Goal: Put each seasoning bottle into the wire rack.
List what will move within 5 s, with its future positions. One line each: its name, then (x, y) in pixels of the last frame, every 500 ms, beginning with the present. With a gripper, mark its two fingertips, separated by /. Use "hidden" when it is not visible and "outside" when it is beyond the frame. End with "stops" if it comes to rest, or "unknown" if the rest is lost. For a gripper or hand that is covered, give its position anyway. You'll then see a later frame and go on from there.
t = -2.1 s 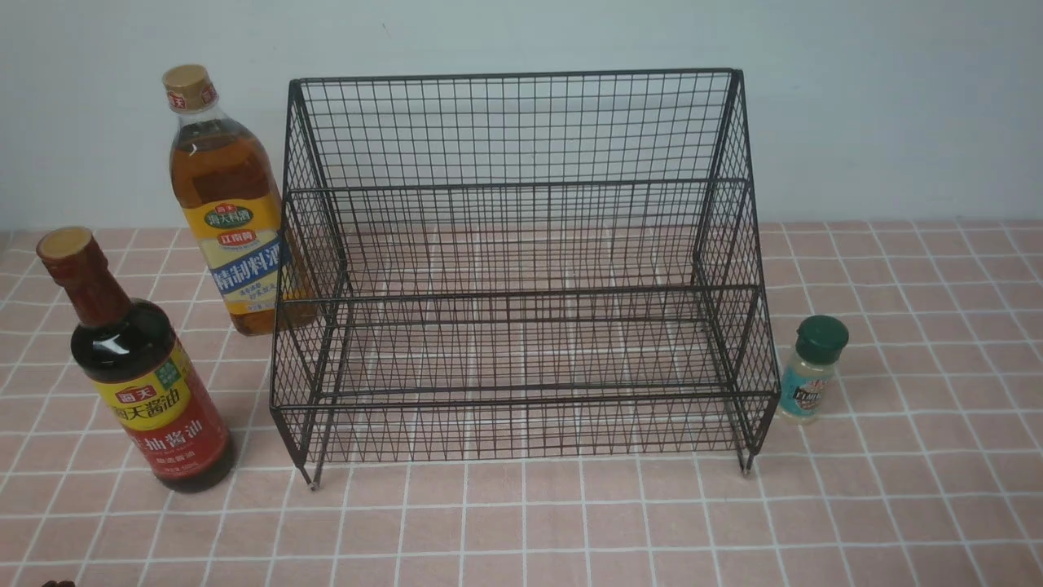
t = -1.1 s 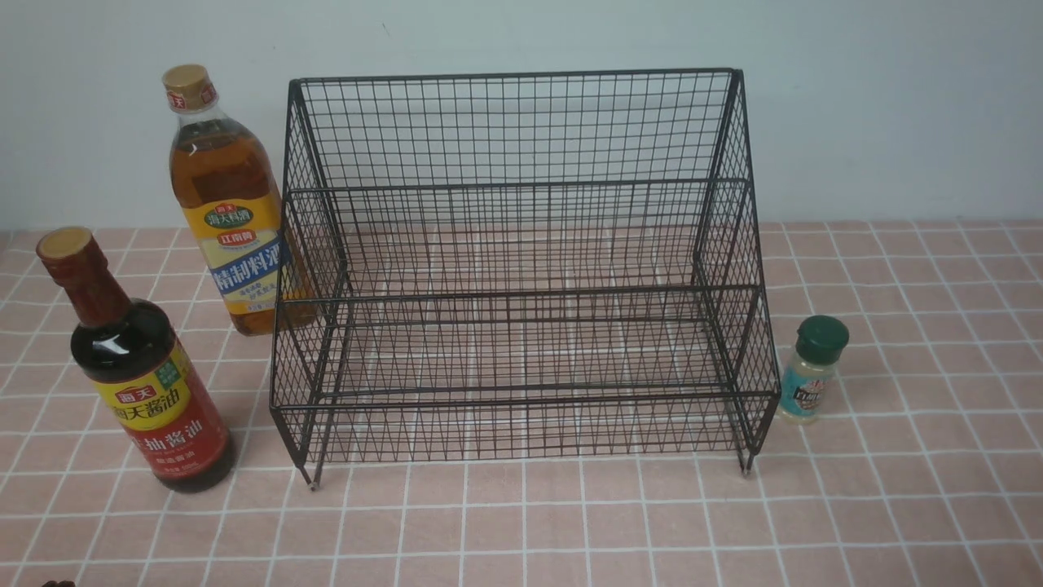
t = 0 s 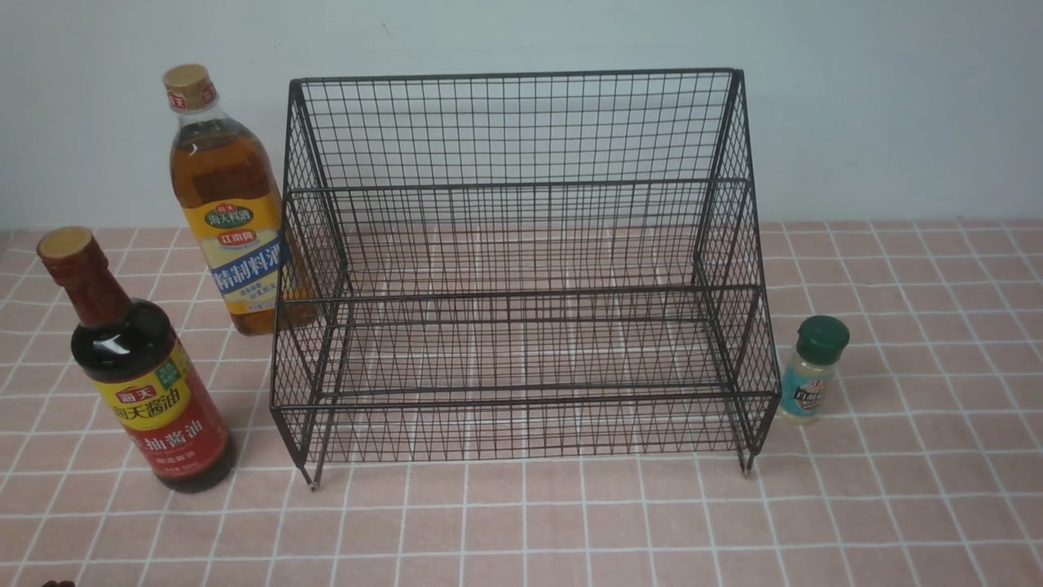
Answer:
small spice jar with green cap: (812, 367) (812, 367) (812, 367) (812, 367) (830, 331) (914, 251) (829, 254) (710, 308) (690, 342) (688, 357) (686, 362)
robot's right gripper: outside outside (827, 291)/(885, 283) (788, 323)/(842, 313) (794, 332)/(833, 324) (909, 202)/(963, 192) (798, 209)/(847, 190) (673, 261)/(713, 244) (666, 306)/(705, 288) (661, 325)/(702, 305) (684, 281)/(738, 257)

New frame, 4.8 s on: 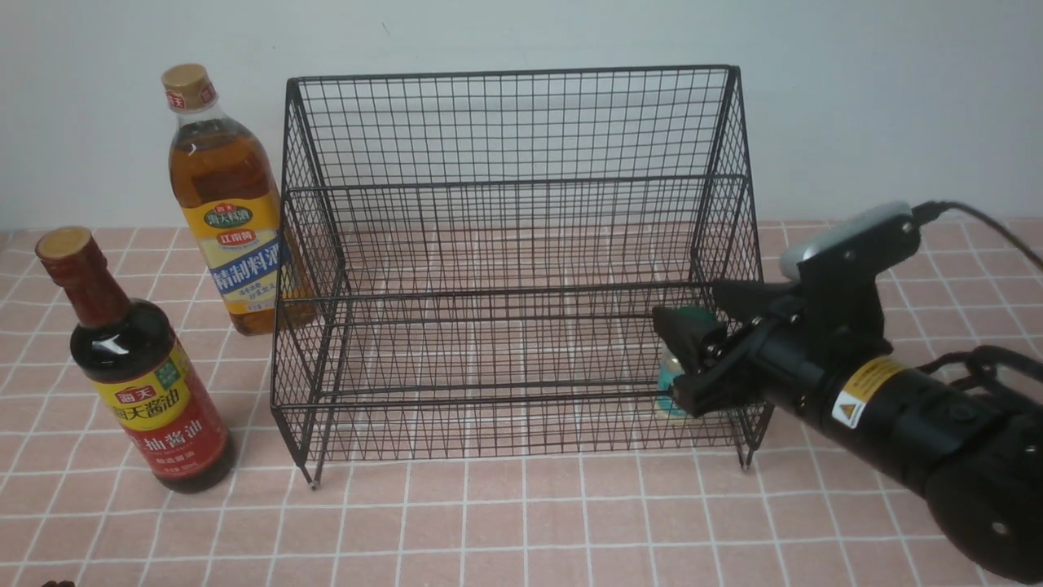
robot's right gripper: (664, 312)/(714, 289) (801, 241)/(844, 221) outside outside outside outside outside stops

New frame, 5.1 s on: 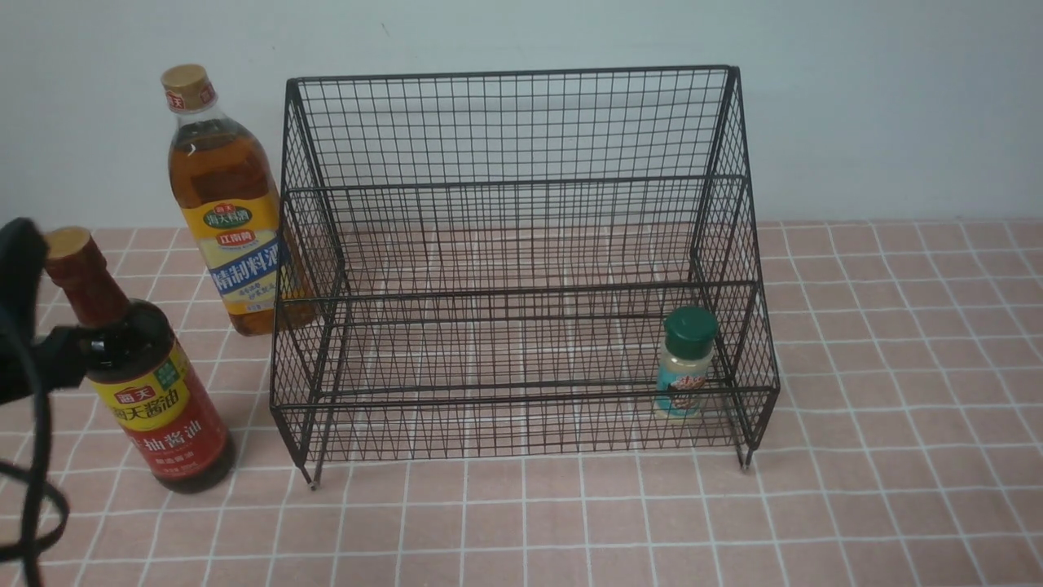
dark soy sauce bottle: (142, 372) (142, 372) (134, 369) (84, 292) (203, 228) (366, 172) (464, 163) (464, 224) (465, 249) (463, 251) (455, 251)
robot's left gripper: outside/(25, 242) (6, 235)/(114, 225) (57, 275)/(125, 264) (65, 223)/(110, 224) outside outside (485, 26)/(522, 34) (485, 129)/(519, 140) (482, 152)/(515, 163) (474, 133)/(522, 148) (443, 29)/(500, 44)

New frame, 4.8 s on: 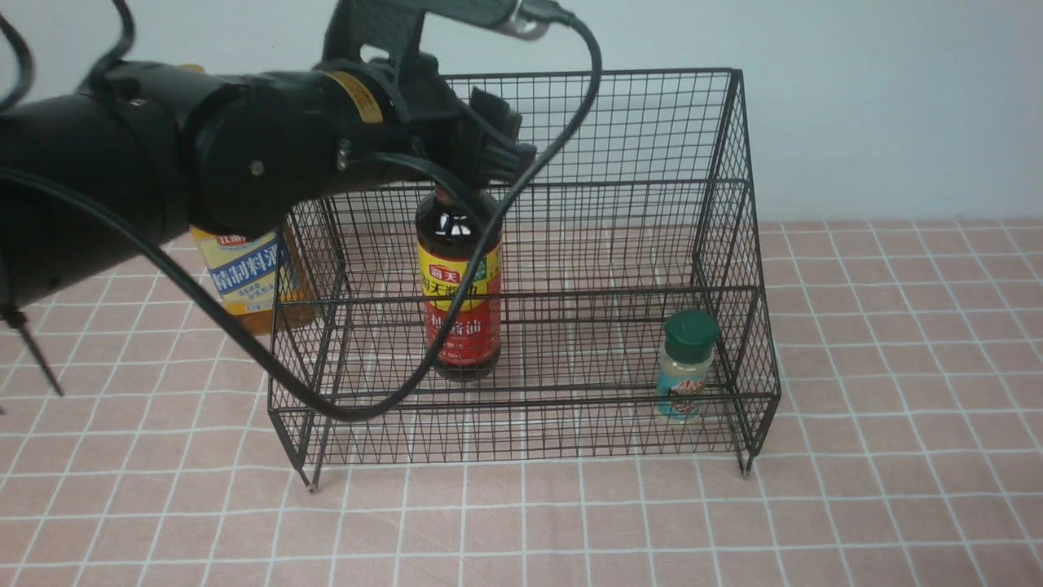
amber cooking wine bottle: (235, 212) (235, 212) (235, 212) (235, 212) (235, 212) (235, 212) (194, 174) (118, 41) (167, 16) (250, 23) (306, 42)
robot's left gripper: (467, 111)/(519, 127) outside outside outside (164, 69)/(243, 63) (201, 114)/(249, 111) (172, 70)/(215, 68) outside outside outside outside

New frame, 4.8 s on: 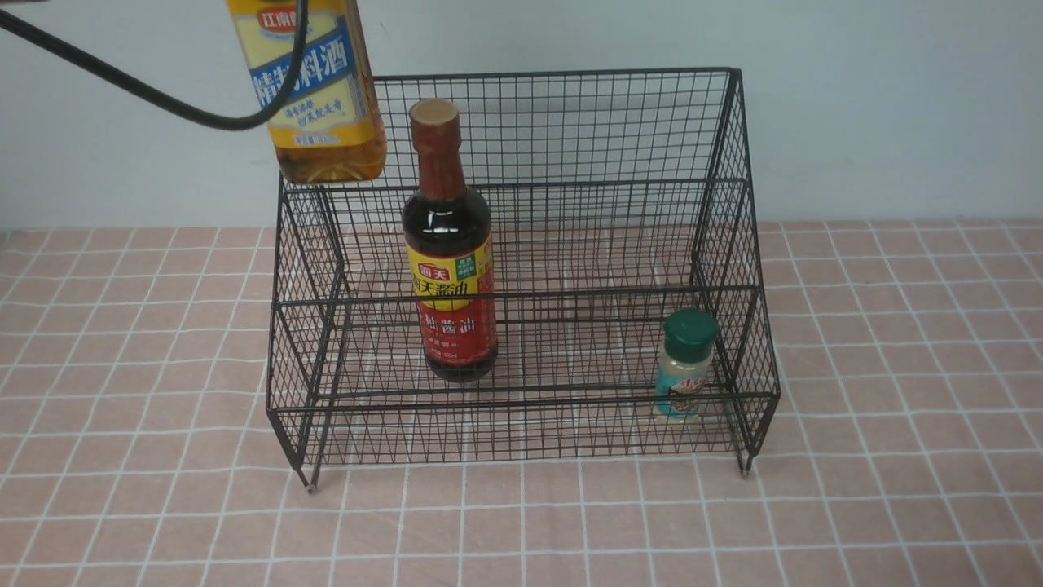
amber cooking wine bottle: (300, 28) (314, 62) (332, 111) (354, 174) (357, 175) stops
robot's left gripper: outside outside outside (337, 46)/(375, 49) (331, 35)/(377, 39) outside outside outside outside outside outside

